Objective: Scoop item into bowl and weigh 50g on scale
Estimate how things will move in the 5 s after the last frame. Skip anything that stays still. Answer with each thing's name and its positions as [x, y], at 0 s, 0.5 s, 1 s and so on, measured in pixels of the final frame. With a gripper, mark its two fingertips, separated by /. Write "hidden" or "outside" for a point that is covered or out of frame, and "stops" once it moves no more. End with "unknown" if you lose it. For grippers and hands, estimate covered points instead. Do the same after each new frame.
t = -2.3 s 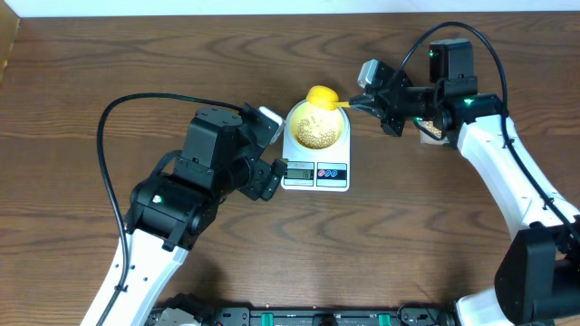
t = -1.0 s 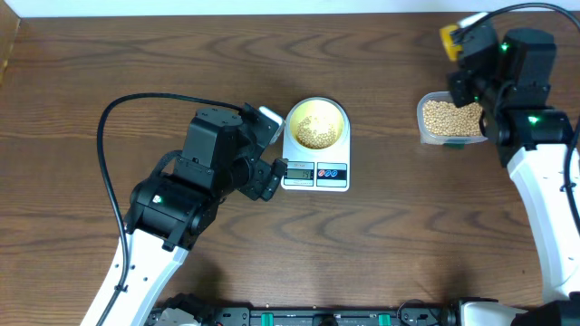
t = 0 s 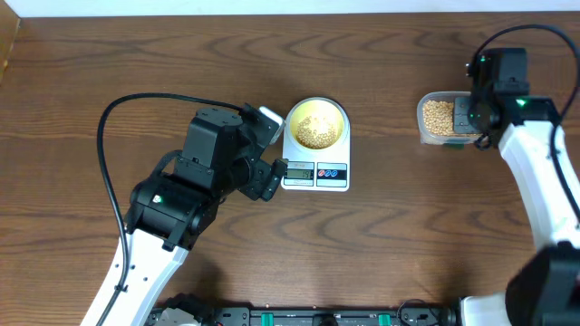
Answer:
yellow measuring scoop: hidden hidden hidden [459, 122] [461, 121] [460, 119] [451, 114] [447, 112] [453, 112] [456, 103] [446, 89]
robot's right gripper: [475, 114]/[475, 114] [462, 128]/[462, 128] [455, 131]/[455, 131] [465, 128]/[465, 128] [491, 135]/[491, 135] [472, 135]/[472, 135] [466, 128]/[466, 128] [460, 128]/[460, 128] [473, 132]/[473, 132] [476, 123]/[476, 123] [470, 109]/[470, 109]

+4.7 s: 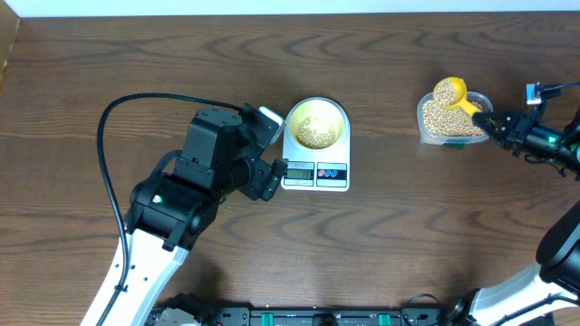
yellow measuring scoop: [455, 97] [440, 83] [398, 79] [356, 89] [340, 94] [333, 97] [331, 99] [332, 99] [331, 96] [332, 86] [369, 81]
robot's right gripper: [476, 117]/[476, 117] [461, 105]/[461, 105] [420, 99]/[420, 99] [378, 105]/[378, 105] [367, 108]/[367, 108] [357, 112]/[357, 112] [358, 112]/[358, 112] [360, 111]/[360, 111] [361, 106]/[361, 106] [360, 100]/[360, 100] [398, 62]/[398, 62]

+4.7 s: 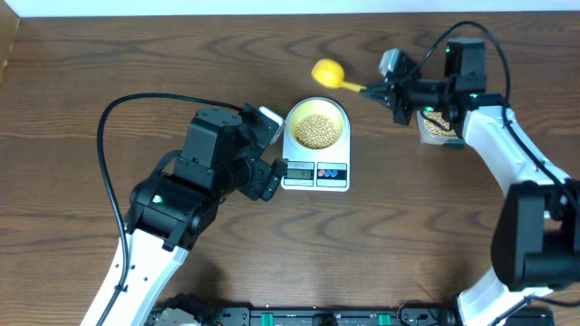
yellow measuring scoop: [334, 76] [400, 85] [465, 93] [484, 101] [475, 113] [471, 111] [466, 111] [451, 117] [457, 119] [467, 112] [457, 94]
robot's right gripper: [365, 88]/[365, 88] [431, 61]/[431, 61] [493, 109]/[493, 109] [486, 126]/[486, 126] [478, 129]/[478, 129] [477, 124]/[477, 124] [473, 126]/[473, 126] [453, 129]/[453, 129] [463, 137]/[463, 137] [483, 128]/[483, 128] [478, 112]/[478, 112]

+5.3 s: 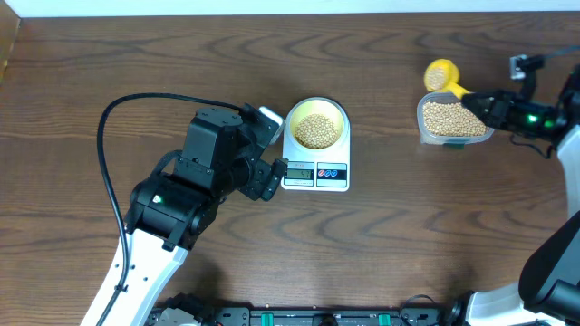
yellow measuring scoop: [447, 80] [390, 70] [346, 79] [328, 94] [326, 94] [328, 95] [329, 96] [330, 98] [339, 90] [351, 79] [371, 71]
robot's right gripper: [465, 99]/[465, 99] [409, 82]/[409, 82] [364, 95]/[364, 95] [354, 108]/[354, 108] [356, 109]/[356, 109] [356, 109]/[356, 109] [356, 109]/[356, 109] [357, 112]/[357, 112] [358, 111]/[358, 111] [357, 101]/[357, 101] [400, 83]/[400, 83]

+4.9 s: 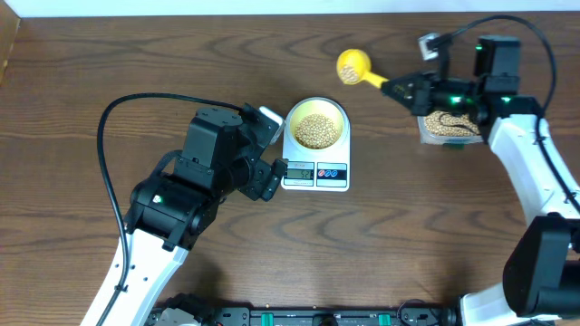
yellow measuring scoop: [360, 71] [418, 74] [467, 88] [467, 97] [455, 96] [424, 78] [394, 61] [319, 90] [313, 108] [320, 116] [322, 119]
robot's right gripper: [388, 85]/[388, 85] [439, 92]/[439, 92] [479, 106]/[479, 106] [489, 118]/[489, 118] [477, 126]/[477, 126] [487, 125]/[487, 125] [412, 83]/[412, 83] [342, 104]/[342, 104] [335, 120]/[335, 120] [340, 126]/[340, 126] [347, 130]/[347, 130]

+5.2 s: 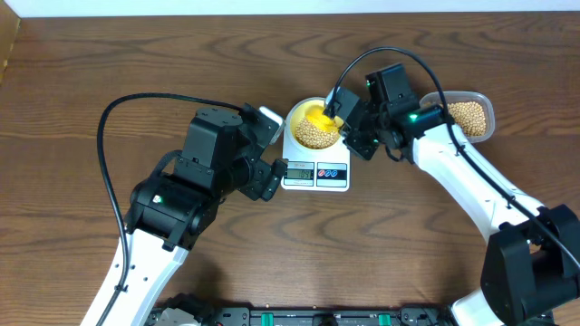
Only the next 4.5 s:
yellow measuring scoop: [322, 119] [315, 129] [315, 129] [322, 123] [323, 119] [322, 117] [332, 105] [359, 87] [418, 80] [452, 93]
robot's right gripper: [343, 132]/[343, 132] [337, 139]/[337, 139] [339, 139]/[339, 139] [347, 134]/[347, 134] [346, 131]/[346, 131] [346, 127]/[346, 127] [347, 122]/[347, 122] [382, 99]/[382, 99] [435, 99]/[435, 99] [465, 111]/[465, 111]

